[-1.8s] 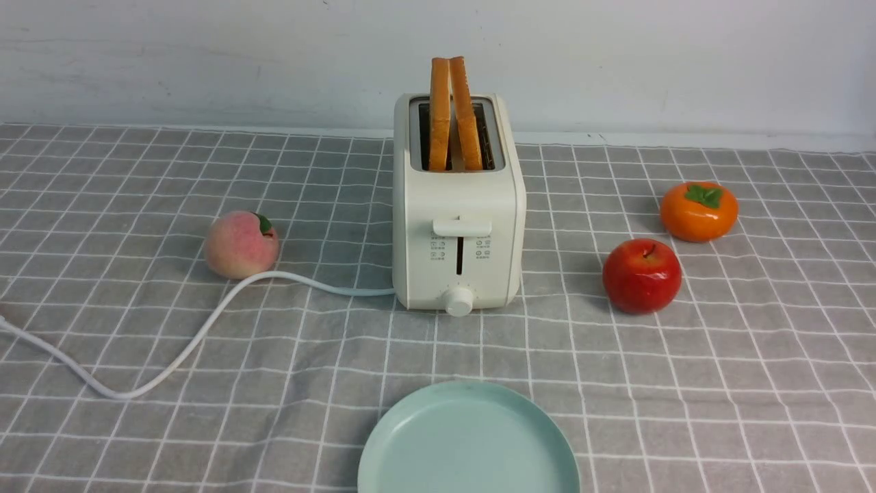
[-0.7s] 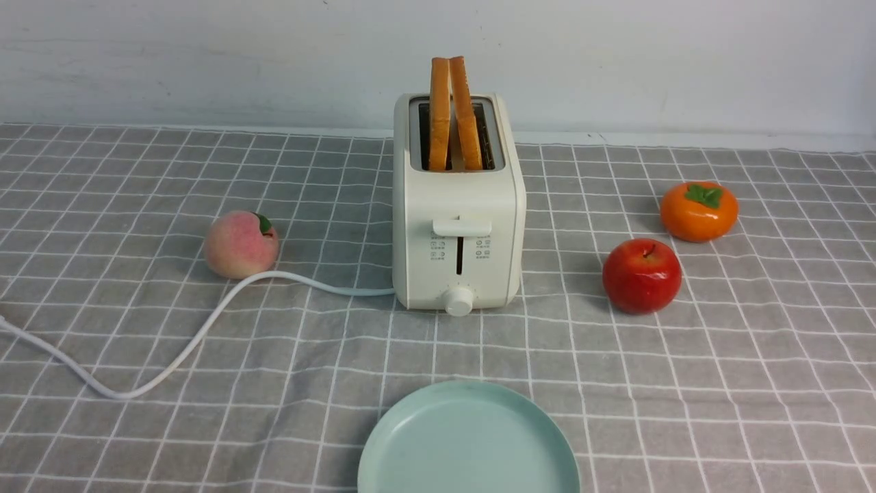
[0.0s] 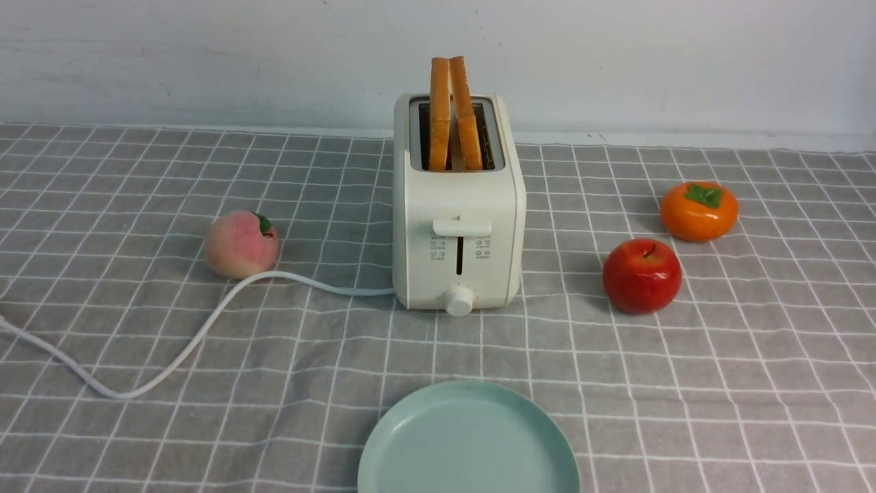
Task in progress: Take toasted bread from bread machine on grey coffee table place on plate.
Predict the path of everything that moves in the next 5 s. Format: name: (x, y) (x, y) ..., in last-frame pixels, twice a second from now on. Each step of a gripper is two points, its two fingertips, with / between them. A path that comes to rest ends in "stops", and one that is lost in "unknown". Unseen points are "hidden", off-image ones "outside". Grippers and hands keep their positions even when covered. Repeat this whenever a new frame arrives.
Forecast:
toast slice: (465, 126) (465, 126) (465, 126) (465, 126) (475, 125) (481, 125) (485, 90) (509, 201) (469, 409) (440, 449) (454, 459)
robot's left gripper: outside (2, 281)/(40, 263) (167, 282)/(203, 282) (163, 284)/(200, 285) (162, 284)/(198, 284) (162, 283)/(198, 284) (161, 285)/(197, 286) (161, 285)/(197, 286) (161, 291)/(197, 292) (166, 293)/(202, 293) (219, 206)/(279, 203)
robot's right gripper: outside (710, 215)/(740, 212) (459, 157)/(502, 140) (450, 119)/(498, 99) (463, 117)/(511, 96) (474, 121)/(523, 105) (492, 92)/(500, 90) (603, 47)/(613, 44) (498, 376)/(505, 374) (476, 400)/(504, 398) (528, 350)/(573, 314)

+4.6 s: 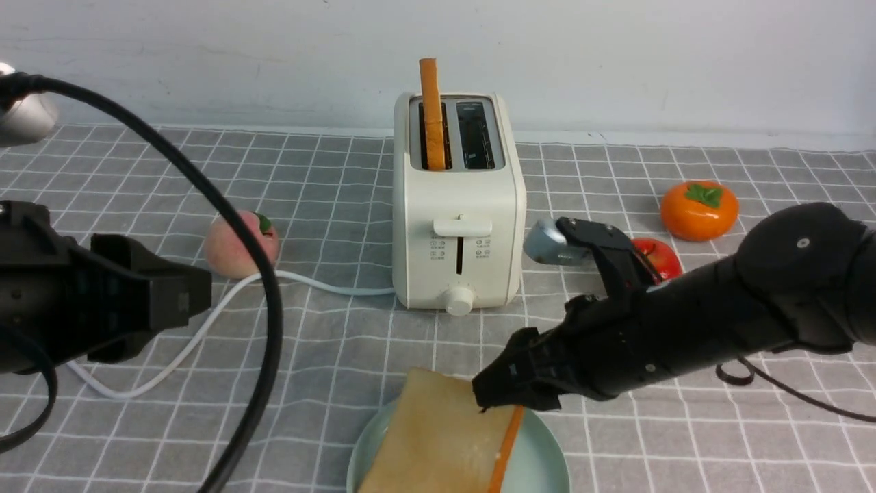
toast slice: (441, 449) (457, 461) (457, 461) (457, 461) (457, 461) (457, 461) (461, 462) (477, 465) stops
toast slice: (434, 126) (434, 126) (434, 126) (434, 126) (404, 70) (422, 212) (486, 432) (509, 437) (498, 459) stops
pale green plate: (458, 475) (458, 475) (458, 475) (458, 475) (458, 475) (458, 475) (462, 475) (478, 475) stops
robot's left gripper: (167, 289)/(204, 289) (249, 185)/(316, 181) (353, 123)/(425, 123) (398, 100)/(456, 98) (414, 84)/(423, 84) (330, 27)/(343, 28) (458, 435)/(466, 436) (446, 440)/(478, 437) (349, 384)/(414, 415) (79, 475)/(79, 475) outside
robot's right gripper: (476, 395)/(516, 387) (547, 344)/(585, 310) (623, 272)/(671, 255) (670, 316)/(724, 304) (682, 311)/(736, 299) (705, 326)/(749, 295) (686, 358)/(714, 325) (683, 369)/(710, 336) (700, 298)/(725, 282) outside outside

